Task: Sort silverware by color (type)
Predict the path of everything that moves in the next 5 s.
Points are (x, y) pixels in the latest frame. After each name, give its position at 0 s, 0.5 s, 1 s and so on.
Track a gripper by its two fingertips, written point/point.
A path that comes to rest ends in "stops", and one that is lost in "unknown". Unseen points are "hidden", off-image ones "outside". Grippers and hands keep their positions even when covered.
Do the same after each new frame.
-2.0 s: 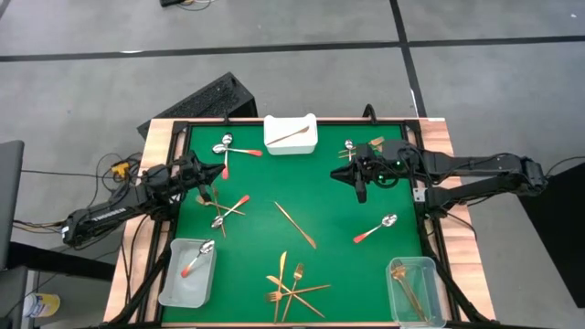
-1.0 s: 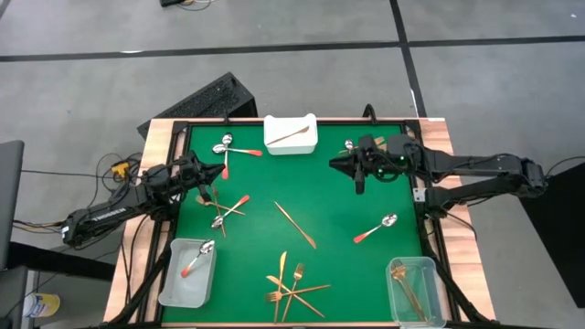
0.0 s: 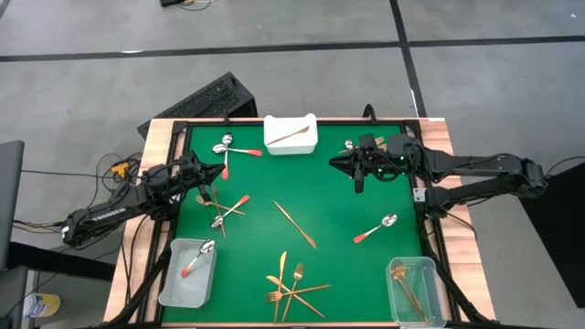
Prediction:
robot's right gripper: (329, 163)/(329, 161) (329, 163)/(329, 160) (330, 159)/(330, 157) (359, 156)/(362, 155) (369, 146)/(376, 147) (384, 144)/(393, 147) (387, 142)/(393, 147) (377, 147)/(381, 151) (367, 151)/(371, 155) (367, 146)/(370, 151) (366, 150)/(367, 150)

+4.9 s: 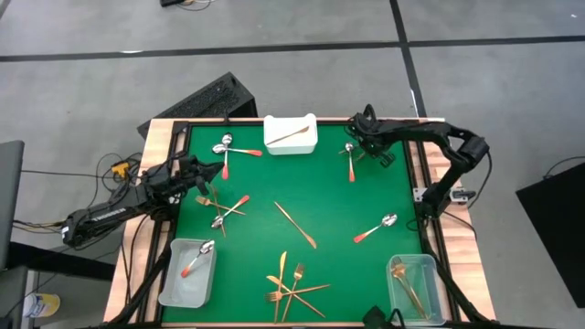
gold fork: (369, 150) (368, 151) (378, 172) (396, 217) (402, 252) (408, 287) stops
robot's left gripper: (224, 164)/(225, 164) (222, 160)/(223, 160) (223, 161)/(223, 161) (223, 162)/(223, 162) (224, 161)/(224, 161) (228, 160)/(228, 160) (229, 155)/(229, 155) (239, 155)/(240, 157) (244, 151)/(246, 157) (245, 160)/(247, 165) (245, 162)/(247, 167)
robot's right gripper: (366, 150)/(368, 151) (361, 139)/(361, 139) (374, 169)/(375, 169) (391, 218)/(391, 218) (403, 261)/(403, 260) (406, 278)/(409, 273) (394, 237)/(402, 231) (400, 206)/(412, 202) (392, 207)/(403, 202) (392, 213)/(402, 208) (389, 220)/(398, 214)

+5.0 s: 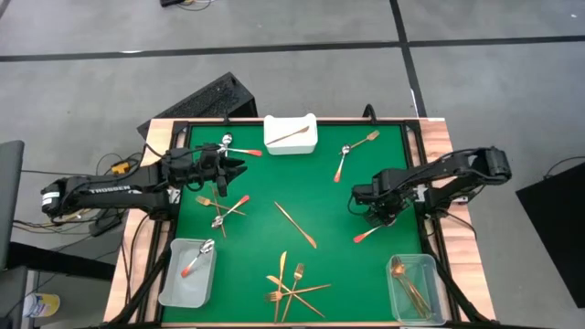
silver spoon with red handle: (376, 228) (377, 234) (349, 222) (337, 213) (337, 213) (321, 206) (305, 198) (290, 192) (276, 187) (262, 181) (234, 205)
robot's left gripper: (245, 162)/(247, 167) (245, 165)/(247, 170) (245, 164)/(247, 169) (253, 165)/(254, 170) (253, 167)/(254, 172) (253, 169)/(254, 174) (256, 170)/(257, 175) (279, 173)/(281, 181) (292, 176)/(292, 181) (279, 171)/(279, 171) (223, 200)/(223, 200)
robot's right gripper: (389, 220)/(398, 214) (389, 226)/(394, 222) (369, 207)/(369, 207) (348, 182)/(349, 181) (346, 196)/(357, 191) (341, 203)/(346, 200) (318, 186)/(318, 186) (293, 162)/(294, 162) (289, 162)/(289, 162) (288, 166)/(289, 162) (300, 160)/(306, 153)

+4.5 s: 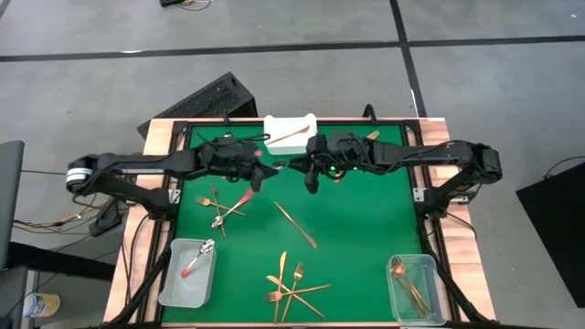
silver spoon with red handle: (262, 181) (234, 205) (206, 230) (192, 254) (187, 278) (186, 282) stops
silver spoon with red handle: (229, 212) (229, 212) (229, 212) (229, 212) (229, 212) (229, 212) (229, 212) (229, 212) (236, 203) (239, 190) (242, 170)
gold fork: (218, 206) (218, 206) (218, 206) (218, 206) (218, 206) (218, 206) (218, 206) (218, 206) (222, 200) (224, 195) (225, 195)
silver spoon with red handle: (198, 258) (198, 258) (198, 258) (196, 265) (192, 276) stops
robot's left gripper: (279, 171)/(279, 171) (223, 200)/(223, 200) (202, 227)/(202, 227) (202, 239)/(203, 239) (204, 237)/(211, 242) (202, 220)/(208, 223) (203, 220)/(209, 222) (202, 220)/(209, 223) (201, 216)/(208, 219) (206, 205)/(213, 207) (216, 196)/(221, 199)
robot's right gripper: (288, 166)/(289, 162) (300, 160)/(306, 153) (304, 162)/(310, 155) (304, 161)/(310, 154) (287, 179)/(290, 173) (253, 194)/(254, 186) (240, 205)/(240, 197) (237, 211)/(234, 201) (245, 204)/(245, 201) (255, 194)/(255, 194) (247, 170)/(247, 170)

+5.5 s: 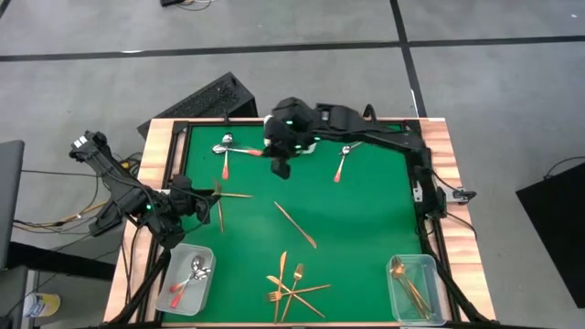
silver spoon with red handle: (247, 148) (271, 155) (286, 164) (277, 167) (269, 172) (237, 208) (197, 241) (190, 278) (194, 282) stops
robot's left gripper: (215, 190)/(221, 194) (222, 178)/(229, 182) (242, 171)/(248, 177) (266, 161)/(267, 170) (277, 156)/(278, 161) (267, 174)/(267, 174) (205, 235)/(205, 235) (197, 259)/(199, 261) (209, 251)/(213, 255) (230, 216)/(233, 218) (234, 208)/(238, 211)
robot's right gripper: (261, 157)/(261, 157) (301, 166)/(301, 166) (293, 171)/(293, 171) (280, 176)/(280, 176) (278, 174)/(278, 174) (280, 171)/(280, 167) (289, 170)/(293, 166) (290, 172)/(294, 168) (302, 193)/(307, 187) (328, 168)/(336, 166) (344, 157)/(349, 156)

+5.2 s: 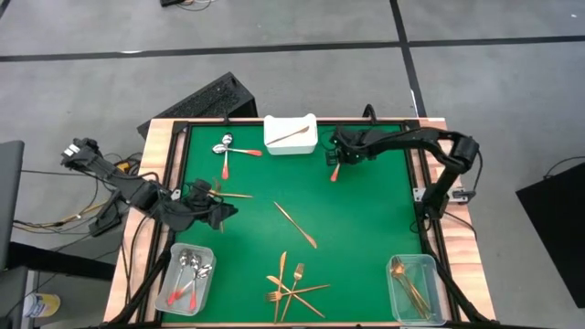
silver spoon with red handle: (339, 163) (332, 156) (331, 156) (331, 155) (323, 155) (304, 155) (296, 164) (293, 167) (275, 177) (236, 221) (197, 265)
robot's left gripper: (234, 207)/(238, 210) (233, 204)/(238, 207) (236, 188)/(241, 192) (238, 180)/(243, 184) (244, 173)/(249, 177) (271, 157)/(274, 162) (284, 148)/(284, 155) (294, 152)/(294, 154) (276, 167)/(276, 167) (218, 212)/(218, 212) (208, 245)/(209, 246)
robot's right gripper: (341, 160)/(346, 160) (339, 157)/(344, 157) (334, 152)/(339, 153) (332, 153)/(337, 154) (329, 150)/(329, 150) (300, 149)/(300, 148) (292, 162)/(292, 162) (291, 166)/(291, 165) (294, 153)/(296, 149) (307, 167)/(311, 163) (305, 166)/(309, 162)

